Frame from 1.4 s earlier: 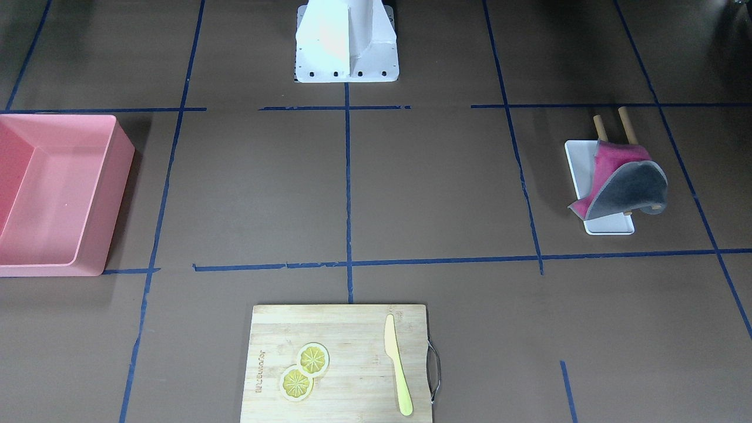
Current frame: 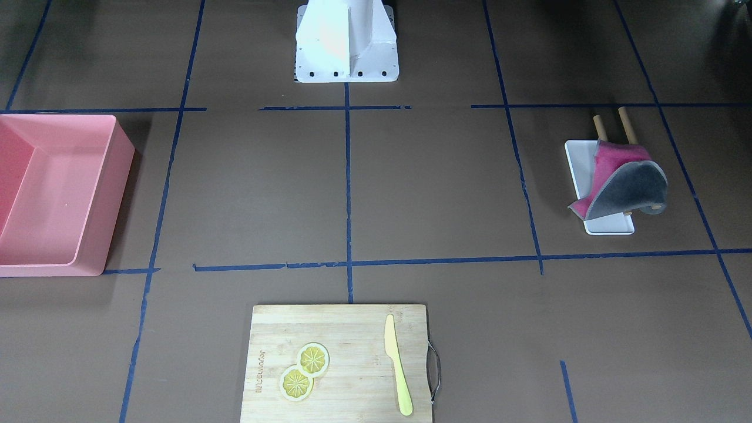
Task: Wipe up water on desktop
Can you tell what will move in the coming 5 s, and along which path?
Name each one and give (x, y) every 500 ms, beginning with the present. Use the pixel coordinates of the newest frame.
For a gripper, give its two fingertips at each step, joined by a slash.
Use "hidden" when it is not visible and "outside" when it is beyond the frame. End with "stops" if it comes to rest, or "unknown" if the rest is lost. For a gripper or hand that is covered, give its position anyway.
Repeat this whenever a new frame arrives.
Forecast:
pink and grey cloth: (622, 183) (622, 183) (622, 183) (622, 183) (622, 183) (622, 183) (621, 183) (619, 183) (618, 182) (612, 182) (597, 186)
robot's left gripper: outside outside outside/(724, 161) (703, 167)/(660, 164) (677, 168)/(636, 165) (670, 171)/(634, 169) (661, 175)/(631, 173) (650, 176)/(629, 174) (640, 174)/(637, 174) (638, 169)/(636, 169) (621, 170)/(619, 170)

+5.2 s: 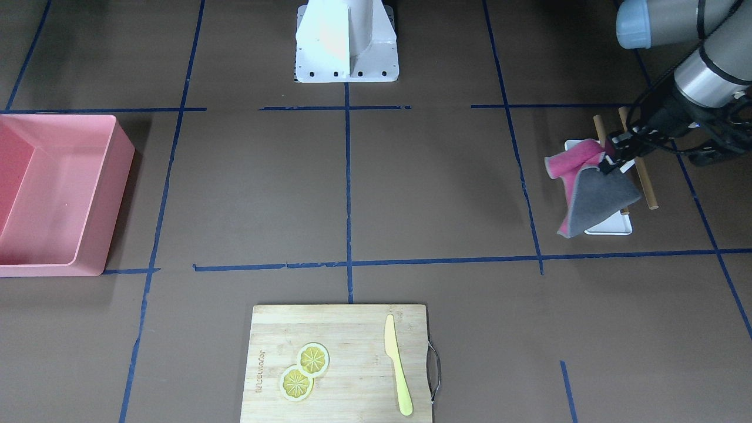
pink and grey cloth: (591, 188) (514, 172) (451, 160) (416, 158) (382, 156) (367, 156) (358, 156) (346, 150) (343, 148) (344, 149) (339, 153)
robot's left gripper: (601, 171)/(599, 171) (515, 159)/(513, 160) (450, 138)/(449, 139) (414, 122)/(413, 123) (384, 136)/(383, 137) (369, 150)/(368, 152) (360, 147)/(359, 148) (347, 136)/(346, 137) (342, 133)/(341, 135) stops
robot's right gripper: outside outside (6, 148)/outside (172, 149)/(127, 189) (279, 132)/(243, 170) (324, 117)/(291, 153) (333, 115)/(301, 150) (334, 115)/(302, 150) (334, 116)/(303, 150) (330, 127)/(311, 149) (322, 139)/(321, 140)

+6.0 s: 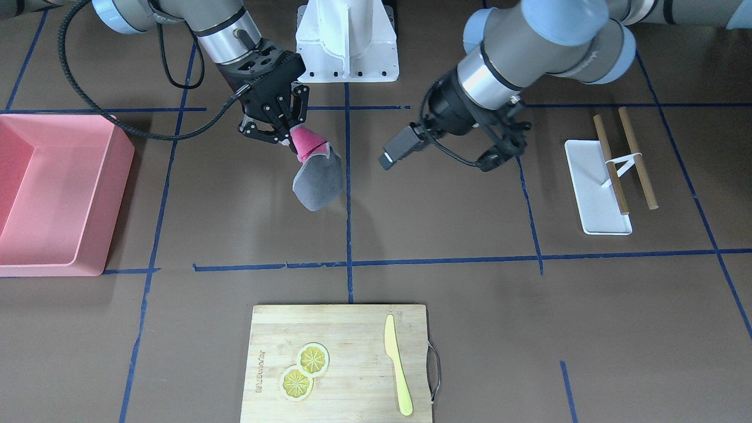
pink and grey cloth: (316, 169) (302, 168) (288, 167) (274, 166) (280, 160) (288, 159) (296, 164) (305, 169) (269, 173) (269, 171) (307, 167)
robot's left gripper: (410, 147)/(378, 165) (510, 192)/(472, 198) (632, 201)/(584, 193) (742, 182)/(693, 172) outside/(735, 144) outside/(741, 139) stops
robot's right gripper: (301, 150)/(300, 151) (273, 151)/(272, 152) (265, 144)/(263, 144) (258, 144)/(256, 145) (264, 139)/(262, 140) (278, 138)/(276, 138) (326, 154)/(324, 154) (300, 162)/(299, 162) (236, 157)/(234, 157) (200, 155)/(199, 155) (272, 150)/(270, 150)

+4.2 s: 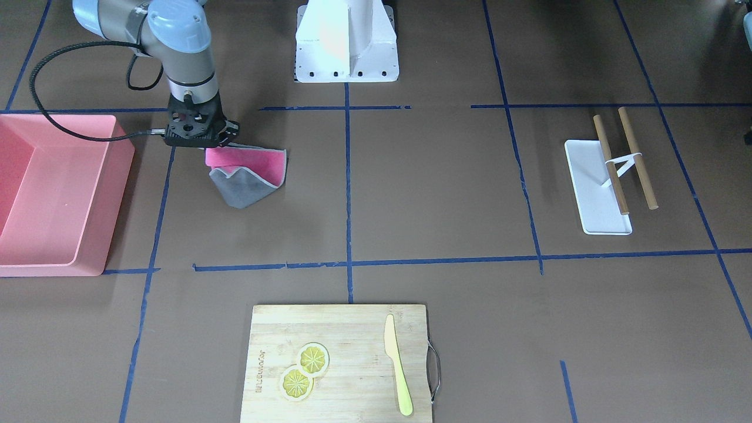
pink and grey cloth: (247, 174) (284, 170) (321, 166) (319, 164) (296, 168) (233, 179) (162, 177) (86, 168) (23, 162) (35, 176) (47, 191)
robot's right gripper: (213, 155)/(211, 155) (217, 155)/(215, 155) (312, 143)/(311, 143) (330, 143)/(328, 143) (272, 143)/(270, 143) (220, 156)/(218, 156) (118, 147)/(116, 147) outside outside outside outside

